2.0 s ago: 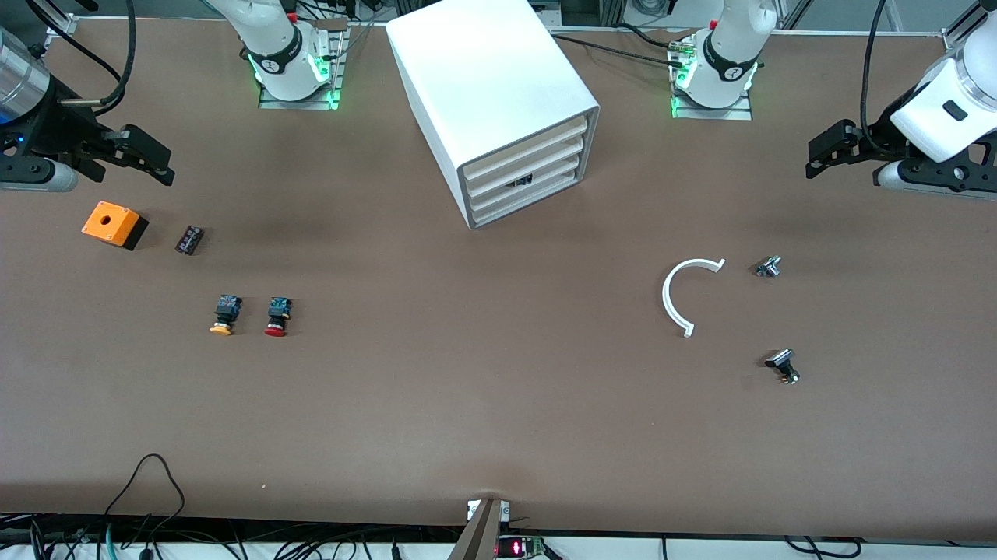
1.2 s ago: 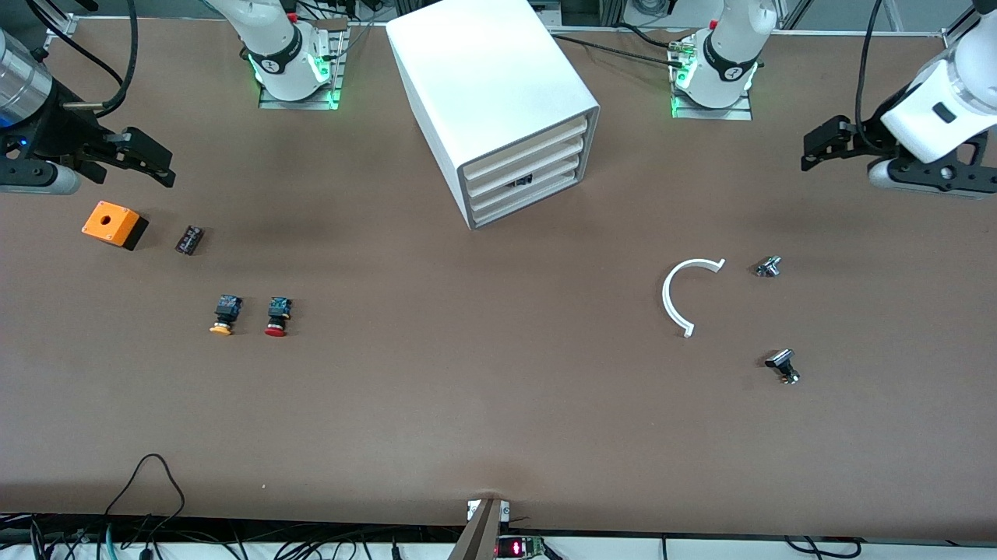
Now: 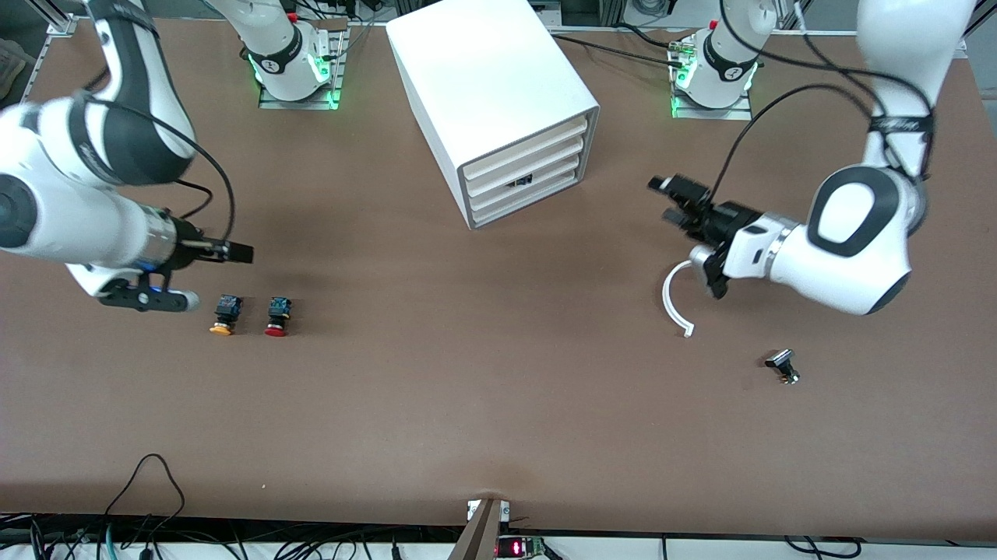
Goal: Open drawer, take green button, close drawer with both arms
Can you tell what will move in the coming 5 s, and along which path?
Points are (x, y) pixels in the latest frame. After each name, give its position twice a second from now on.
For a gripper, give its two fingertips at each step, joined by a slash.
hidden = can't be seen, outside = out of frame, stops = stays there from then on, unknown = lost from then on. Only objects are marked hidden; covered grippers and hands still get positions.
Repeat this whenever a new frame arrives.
green push button: (519, 182) (519, 182) (519, 182) (519, 182) (519, 182) (519, 182) (520, 185) (530, 205) (548, 239) (561, 257) (561, 257)
white drawer: (505, 152) (505, 152) (505, 152) (505, 152) (505, 152) (505, 152) (506, 155) (517, 172) (536, 205) (548, 222) (548, 222)
robot's left gripper: (651, 181)/(664, 210) (598, 195)/(605, 218) (572, 187)/(575, 209) (561, 171)/(564, 189) (554, 169)/(557, 184) (541, 168)/(543, 176) (542, 172)/(543, 175) (561, 203)/(562, 207) (580, 239)/(581, 243) (591, 253)/(593, 259) (609, 256)/(621, 275)
robot's right gripper: (199, 252)/(247, 257) (257, 267)/(301, 280) (297, 268)/(337, 286) (325, 264)/(363, 286) (353, 265)/(389, 290) (365, 266)/(399, 295) (392, 263)/(425, 296) (430, 262)/(459, 299) (477, 248)/(503, 287) (521, 233)/(545, 269) (544, 234)/(564, 270)

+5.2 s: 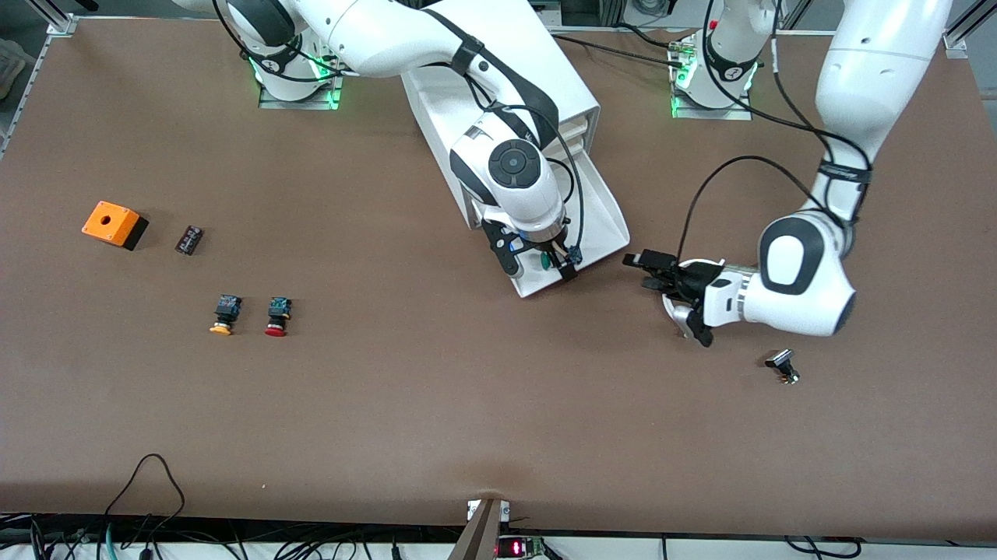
green push button: (561, 257) (561, 257) hidden hidden hidden hidden hidden (329, 326) (332, 317) stops
white drawer: (548, 222) (548, 222) (548, 222) (548, 222) (548, 222) (538, 206) (526, 189) (515, 172) (509, 160) (505, 152) (505, 152)
robot's left gripper: (623, 260)/(640, 280) (679, 287)/(713, 305) (731, 299)/(781, 312) (721, 311)/(771, 305) (642, 325)/(682, 309) (581, 296)/(615, 279) (550, 273)/(585, 257) (520, 241)/(555, 228) (514, 221)/(550, 208) (507, 212)/(542, 198) (506, 206)/(541, 192)
robot's right gripper: (548, 238)/(567, 273) (557, 241)/(575, 275) (566, 247)/(577, 267) (570, 246)/(578, 261) (513, 255)/(530, 267) (402, 281)/(423, 286) (317, 305)/(338, 305) (321, 311)/(340, 310) (327, 302)/(344, 300) (313, 304)/(343, 302) (254, 312)/(299, 310)

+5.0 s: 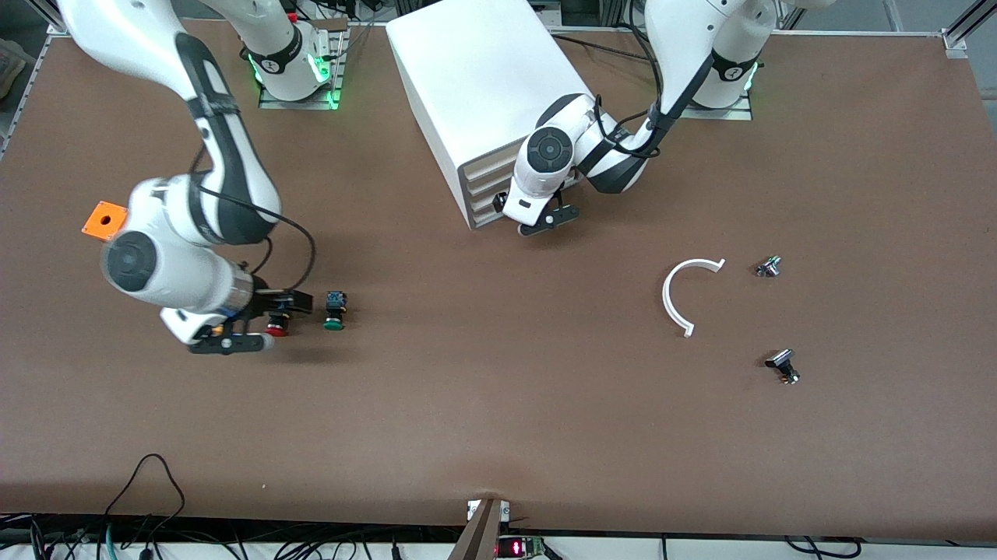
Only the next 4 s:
robot's left gripper: (506, 206)/(541, 192) (523, 227)/(562, 212) (600, 265)/(648, 256) (717, 264)/(774, 270) (790, 178)/(855, 185) (815, 192)/(874, 195) (809, 190)/(869, 195) stops
robot's right gripper: (262, 311)/(305, 310) (195, 296)/(246, 293) (151, 251)/(208, 253) (102, 205)/(162, 210) (91, 162)/(154, 167) (94, 159)/(157, 164) (96, 160)/(159, 164) stops

